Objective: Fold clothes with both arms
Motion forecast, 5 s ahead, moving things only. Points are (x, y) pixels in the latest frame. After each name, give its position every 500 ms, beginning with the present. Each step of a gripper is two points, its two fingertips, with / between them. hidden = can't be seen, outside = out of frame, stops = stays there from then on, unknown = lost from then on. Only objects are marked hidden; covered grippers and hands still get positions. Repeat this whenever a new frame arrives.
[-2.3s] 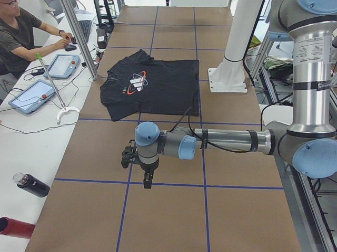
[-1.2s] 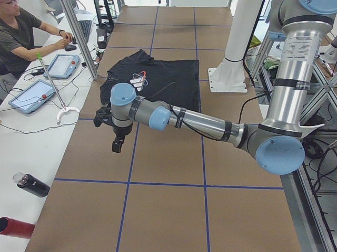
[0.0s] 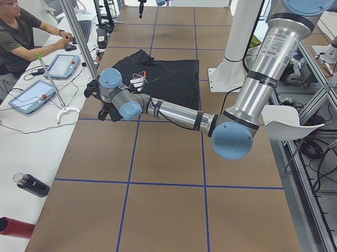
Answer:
robot's right gripper: (141, 18)/(142, 15) (140, 28)/(139, 24) (139, 40)/(138, 36) (141, 49)/(140, 44) (142, 51)/(141, 48) (142, 52)/(141, 50) (141, 51)/(141, 51) (136, 51)/(136, 51) (130, 59)/(130, 59) (126, 68)/(126, 68) (125, 70)/(125, 70)

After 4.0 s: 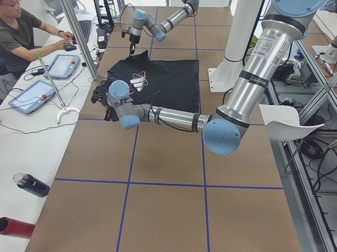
robot's left gripper: (108, 117)/(114, 103) (107, 117)/(113, 103) (107, 117)/(113, 103) (105, 117)/(110, 103) (102, 117)/(107, 104) (107, 117)/(111, 105) (111, 121)/(114, 112) (112, 123)/(115, 115) (113, 121)/(115, 116) (114, 120)/(115, 118) (114, 117)/(114, 116)
robot's right gripper: (130, 58)/(130, 58) (126, 68)/(126, 67) (126, 70)/(126, 70) (124, 70)/(125, 67) (128, 60)/(130, 56) (139, 53)/(141, 50) stops

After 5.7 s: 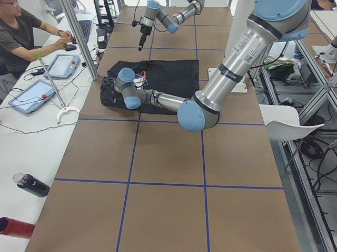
robot's left gripper: (114, 99)/(114, 98) (117, 84)/(117, 84) (119, 79)/(119, 79) (117, 81)/(118, 73) (121, 82)/(123, 70) (139, 95)/(140, 82) (159, 107)/(159, 93) (173, 107)/(172, 93) (174, 105)/(174, 92) stops
robot's right gripper: (140, 50)/(142, 48) (139, 48)/(141, 46) (138, 47)/(140, 44) (138, 47)/(140, 44) (142, 45)/(144, 43) (158, 41)/(161, 40) (179, 44)/(181, 42) (192, 52)/(193, 49) (197, 58)/(198, 55) (197, 61)/(198, 57) (197, 62)/(198, 58)

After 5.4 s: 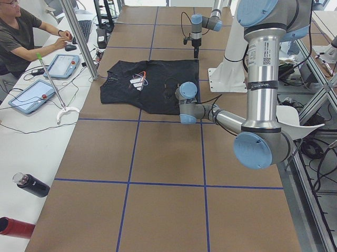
robot's left gripper: (176, 104)/(175, 90) (176, 104)/(175, 90) (176, 104)/(175, 90) (176, 103)/(175, 90) (176, 103)/(175, 89) (176, 103)/(175, 89) (176, 103)/(176, 89) (176, 102)/(176, 89) (176, 102)/(176, 89) (178, 106)/(178, 93) (187, 111)/(185, 98)

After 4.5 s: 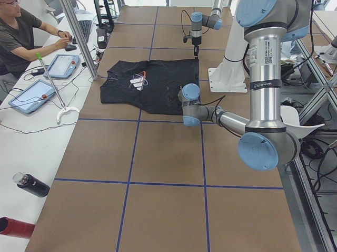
robot's left gripper: (179, 107)/(178, 93) (188, 111)/(186, 98) (194, 113)/(192, 101) (195, 115)/(193, 102) (196, 115)/(194, 103) (197, 115)/(195, 104) (197, 115)/(195, 104) (197, 115)/(195, 105) (197, 116)/(195, 105) (197, 113)/(195, 106) (196, 105)/(196, 105)

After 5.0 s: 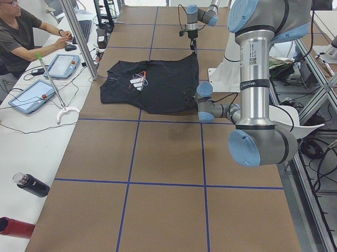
black printed t-shirt: (153, 85) (160, 83) (167, 81) (173, 79) (167, 80) (162, 81) (157, 79) (153, 78) stops
robot's left gripper: (196, 106)/(196, 105) (199, 101)/(199, 101) (208, 96)/(207, 96) (219, 91)/(219, 90) (210, 88)/(210, 88) (186, 87)/(186, 87) (154, 84)/(154, 83) (139, 91)/(139, 90) (135, 102)/(135, 102) (133, 102)/(133, 102) (133, 100)/(133, 100)
robot's right gripper: (195, 54)/(195, 54) (197, 51)/(197, 51) (205, 45)/(205, 45) (211, 38)/(211, 38) (200, 38)/(200, 38) (181, 35)/(181, 35) (162, 36)/(162, 36) (151, 42)/(151, 42) (146, 45)/(146, 45) (143, 46)/(143, 46) (141, 46)/(142, 46)

